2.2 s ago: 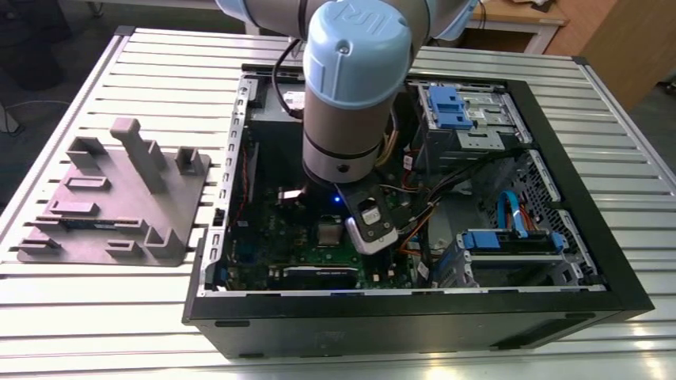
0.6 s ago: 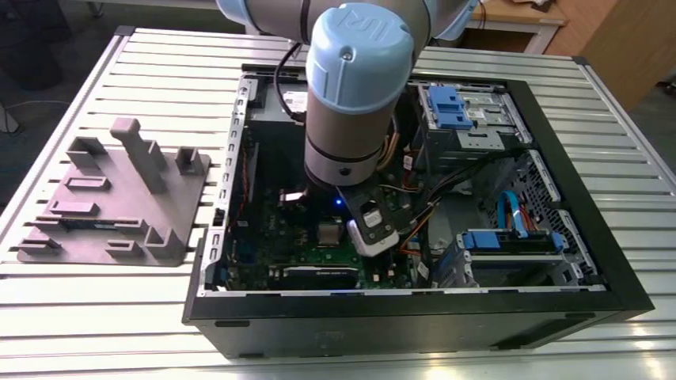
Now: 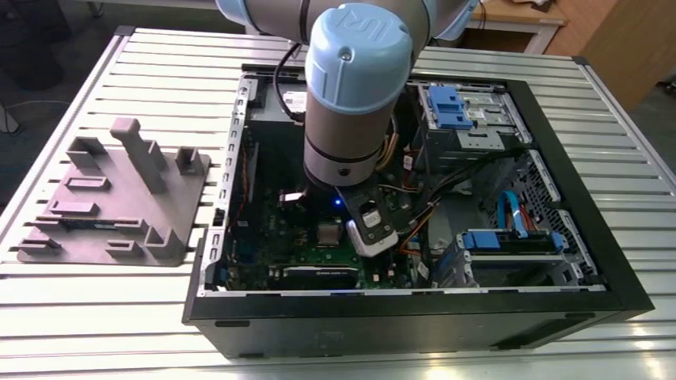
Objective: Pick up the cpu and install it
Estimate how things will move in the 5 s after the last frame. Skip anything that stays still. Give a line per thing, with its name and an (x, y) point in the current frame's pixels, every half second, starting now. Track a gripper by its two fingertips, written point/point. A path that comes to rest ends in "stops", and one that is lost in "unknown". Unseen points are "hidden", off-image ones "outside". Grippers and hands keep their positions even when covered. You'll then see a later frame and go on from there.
gripper: (345, 240)/(316, 240) (345, 240)/(316, 240) (345, 240)/(316, 240) (346, 238)/(316, 238) (346, 238)/(316, 238) (346, 238)/(316, 237) (340, 238)/(322, 238) (333, 238)/(329, 238) stops

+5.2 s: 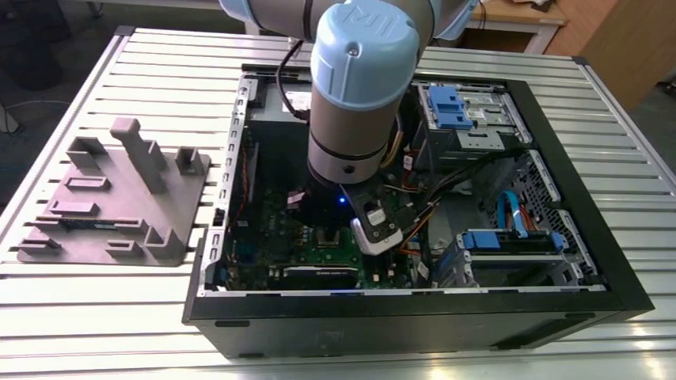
gripper: (334, 240)/(334, 240) (334, 238)/(334, 238) (334, 235)/(334, 235) (334, 233)/(334, 233) (334, 233)/(334, 233) (335, 233)/(334, 233) (338, 233)/(338, 233) (343, 233)/(343, 233) (348, 232)/(348, 232) stops

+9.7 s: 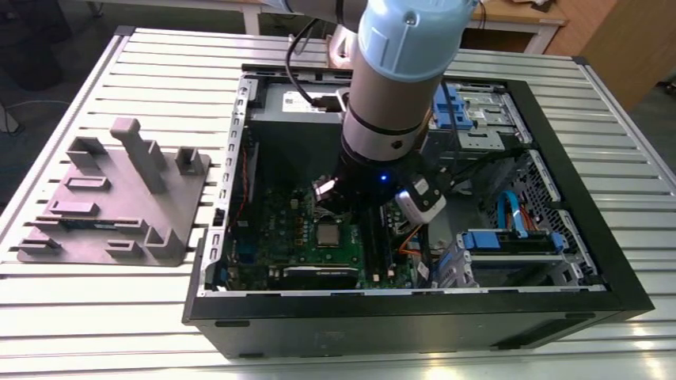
gripper: (356, 223)/(356, 223) (358, 221)/(357, 221) (358, 218)/(357, 218) (358, 218)/(357, 218) (358, 218)/(357, 218) (357, 217)/(357, 217) (358, 214)/(358, 214) stops

